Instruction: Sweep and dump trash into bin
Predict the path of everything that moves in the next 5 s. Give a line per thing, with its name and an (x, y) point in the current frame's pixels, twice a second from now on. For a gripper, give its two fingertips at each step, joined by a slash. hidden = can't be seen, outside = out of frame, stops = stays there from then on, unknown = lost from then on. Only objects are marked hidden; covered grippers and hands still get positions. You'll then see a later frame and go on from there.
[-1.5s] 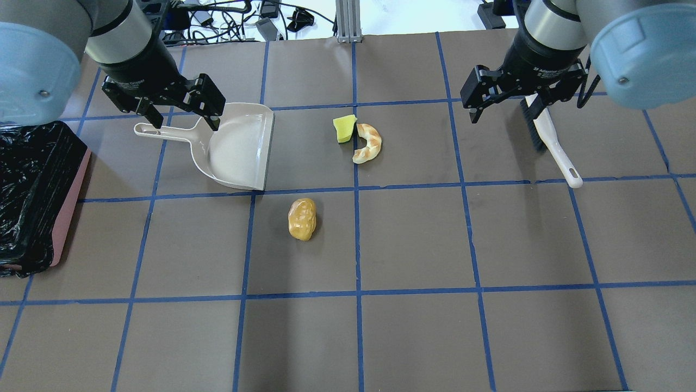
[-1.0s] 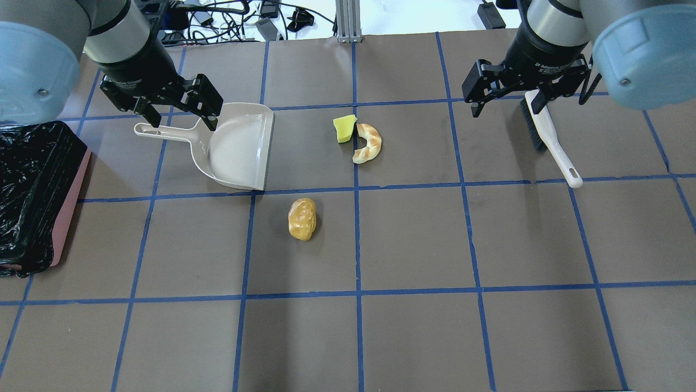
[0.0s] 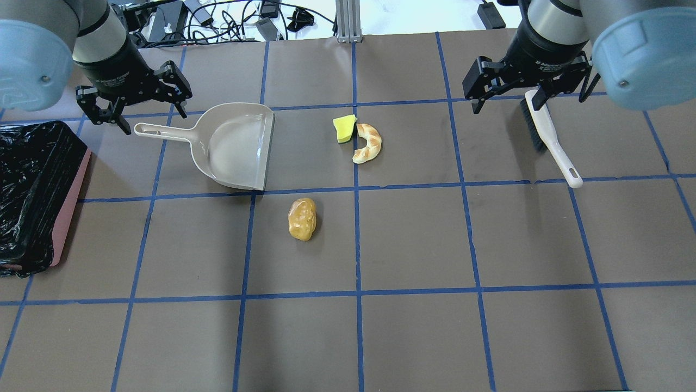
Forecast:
beige dustpan: (220, 145) (220, 145) (220, 145) (220, 145) (220, 145) (220, 145) (220, 145) (220, 145) (220, 141) (229, 128) (247, 127)
robot's left gripper: (133, 132)/(183, 116) (135, 123)/(176, 99) (148, 113)/(173, 81) (154, 117)/(166, 85) (155, 130)/(162, 103) (158, 131)/(164, 104) (166, 149)/(172, 123) (168, 152)/(173, 130) (169, 143)/(172, 133) (176, 128)/(179, 117) (198, 124)/(200, 113)
robot's right gripper: (476, 109)/(531, 106) (475, 110)/(530, 108) (475, 118)/(530, 116) (492, 120)/(546, 114) (546, 134)/(597, 127) (547, 137)/(592, 130) (549, 144)/(592, 135) (553, 160)/(593, 151) (546, 177)/(585, 170) (547, 174)/(583, 168) (549, 171)/(582, 166)

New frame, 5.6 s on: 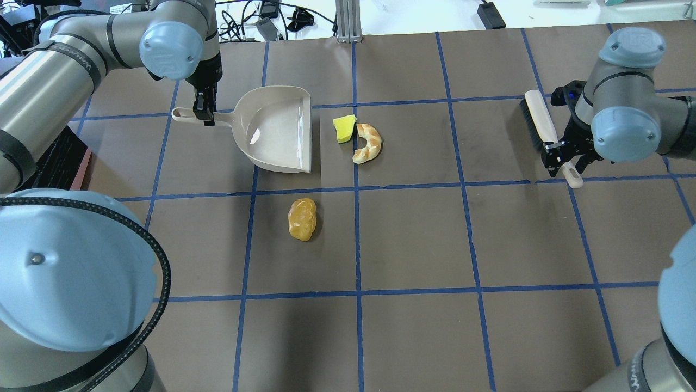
beige dustpan: (260, 127) (267, 118) (279, 124) (284, 131) (286, 133) (286, 133) (287, 133) (287, 133) (287, 132) (287, 132) (293, 132)
white hand brush with black bristles: (549, 136) (550, 135) (551, 135) (552, 135) (538, 133) (499, 129) (460, 126) (425, 126) (402, 136) (378, 147) (356, 152)
yellow sponge piece: (345, 128) (345, 128) (345, 128) (345, 128) (345, 128) (345, 128) (345, 128) (345, 128) (344, 128) (344, 127) (330, 126)
robot's left gripper: (209, 126)/(211, 116) (217, 116)/(217, 106) (231, 121)/(232, 111) (236, 127)/(237, 118) (239, 127)/(240, 117) (239, 127)/(240, 118) (239, 128)/(240, 118) (239, 128)/(241, 119) (239, 128)/(240, 118) (239, 127)/(241, 117) (246, 127)/(248, 117)
robot's right gripper: (553, 173)/(577, 170) (557, 173)/(571, 171) (558, 173)/(570, 171) (558, 171)/(571, 169) (560, 166)/(572, 164) (545, 155)/(557, 154) (458, 153)/(470, 153) (419, 158)/(431, 158) (394, 164)/(405, 165) (374, 177)/(385, 178) (350, 182)/(361, 183)

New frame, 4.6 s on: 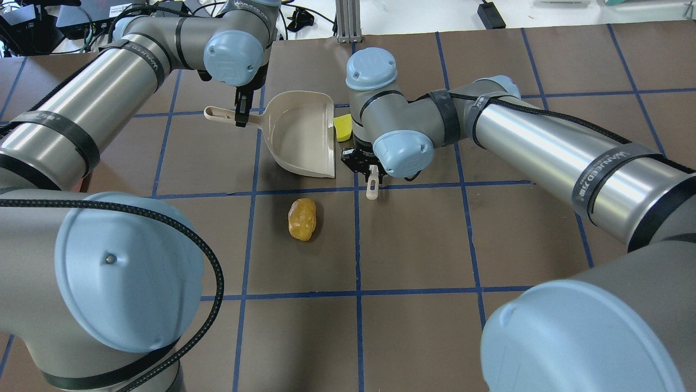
beige dustpan: (287, 132) (295, 132) (303, 133) (314, 133) (310, 132) (295, 124) (255, 126) (227, 149) (226, 183) (230, 202) (234, 211)
white hand brush with black bristles: (373, 149) (351, 153) (339, 156) (346, 159) (375, 158) (398, 153) (393, 160) (373, 179) (354, 198) (338, 215) (329, 227)
yellow sponge piece: (344, 127) (326, 125) (313, 124) (314, 123) (313, 120) (297, 113) (258, 114) (231, 136) (229, 169) (232, 187) (236, 197)
croissant: hidden hidden (319, 144) (320, 144) (317, 141) (302, 134) (262, 136) (237, 159) (236, 191) (239, 211) (244, 221)
robot's left gripper: (240, 126)/(241, 116) (249, 127)/(250, 117) (258, 129)/(259, 119) (269, 127)/(272, 117) (267, 131)/(270, 121) (249, 122)/(251, 112) (204, 119)/(207, 109) (170, 142)/(173, 132) (172, 181)/(175, 170) (171, 204)/(173, 192) (179, 217)/(181, 205)
robot's right gripper: (370, 179)/(380, 180) (344, 183)/(355, 184) (327, 186)/(338, 188) (343, 190)/(354, 191) (375, 191)/(386, 190) (399, 188)/(411, 187) (393, 193)/(405, 193) (369, 212)/(382, 212) (351, 228)/(365, 228) (332, 243)/(345, 244) (321, 253)/(333, 255)

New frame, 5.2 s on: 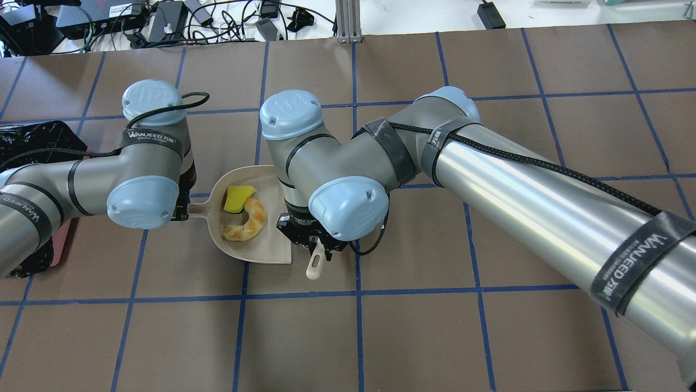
beige dustpan: (236, 212) (244, 212) (256, 211) (267, 207) (273, 202) (263, 196) (225, 173) (187, 151) (141, 151) (91, 158) (41, 166)
white hand brush with black bristles: (327, 229) (316, 236) (295, 240) (282, 244) (302, 246) (327, 235) (373, 190) (418, 145) (462, 132) (504, 130) (547, 129)
yellow sponge piece: (238, 198) (246, 199) hidden hidden hidden hidden hidden (185, 122) (148, 127) (97, 134) (47, 141)
croissant: (246, 222) (254, 223) hidden hidden hidden hidden hidden (184, 158) (145, 164) (93, 172) (41, 180)
golden-brown potato: hidden hidden hidden hidden hidden hidden hidden (164, 139) (126, 145) (74, 153) (22, 161)
robot's left gripper: (183, 218)/(184, 206) (193, 220)/(194, 207) (203, 216)/(205, 204) (221, 209)/(223, 196) (238, 203)/(241, 191) (225, 198)/(228, 186) (185, 170)/(189, 158) (130, 150)/(134, 138) (73, 145)/(78, 132) (16, 161)/(23, 147) outside
robot's right gripper: (318, 255)/(330, 257) (308, 263)/(320, 265) (285, 267)/(297, 269) (269, 267)/(282, 269) (296, 272)/(309, 273) (315, 274)/(328, 274) (351, 247)/(365, 247) (405, 186)/(419, 186) (490, 145)/(504, 145) (545, 145)/(558, 144) (569, 156)/(581, 155)

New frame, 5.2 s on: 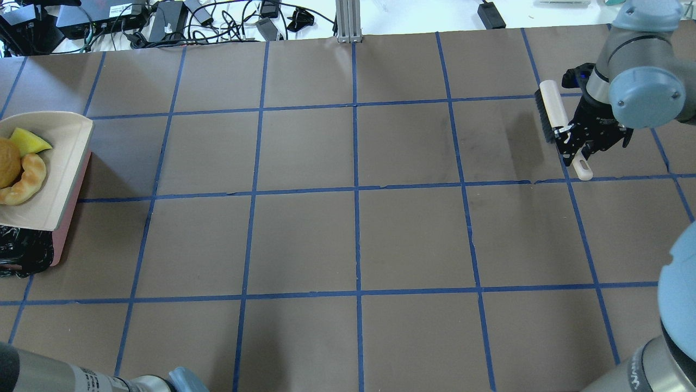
beige dustpan: (24, 169) (5, 166) (2, 138) hidden hidden hidden hidden hidden hidden (1, 155) (1, 143)
white hand brush with black bristles: (561, 128) (558, 140) (558, 142) (558, 142) (558, 141) (560, 141) stops
yellow sponge piece: (29, 144) (3, 142) hidden hidden hidden hidden hidden hidden hidden hidden hidden
croissant: (23, 183) hidden hidden hidden hidden hidden hidden (15, 223) stops
golden-brown potato: (4, 163) hidden hidden hidden hidden hidden hidden (28, 190) stops
robot's right gripper: (567, 163)/(579, 162) (564, 176)/(576, 175) (565, 177)/(577, 176) (566, 177)/(578, 176) (564, 176)/(576, 176) (562, 175)/(578, 174) (559, 173)/(582, 172) (553, 166)/(594, 163) (556, 162)/(598, 159) (565, 142)/(611, 139) (555, 120)/(605, 117)

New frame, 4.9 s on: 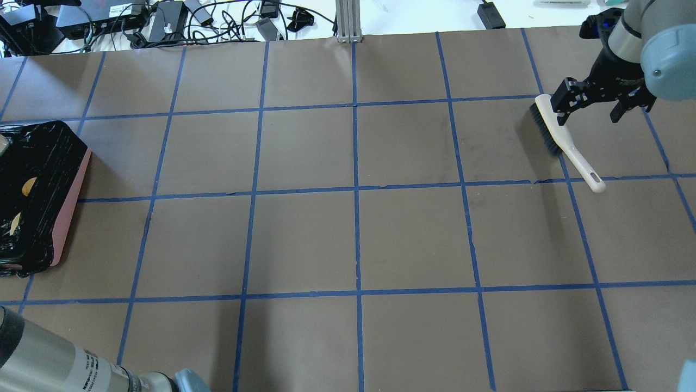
robot's right gripper: (561, 123)/(610, 120) (531, 119)/(585, 119) (503, 126)/(557, 125) (481, 133)/(534, 130) (460, 132)/(511, 132) (463, 133)/(514, 132) (492, 134)/(546, 128) (492, 114)/(547, 108) (491, 106)/(547, 100) (497, 91)/(556, 85) (496, 92)/(555, 87)

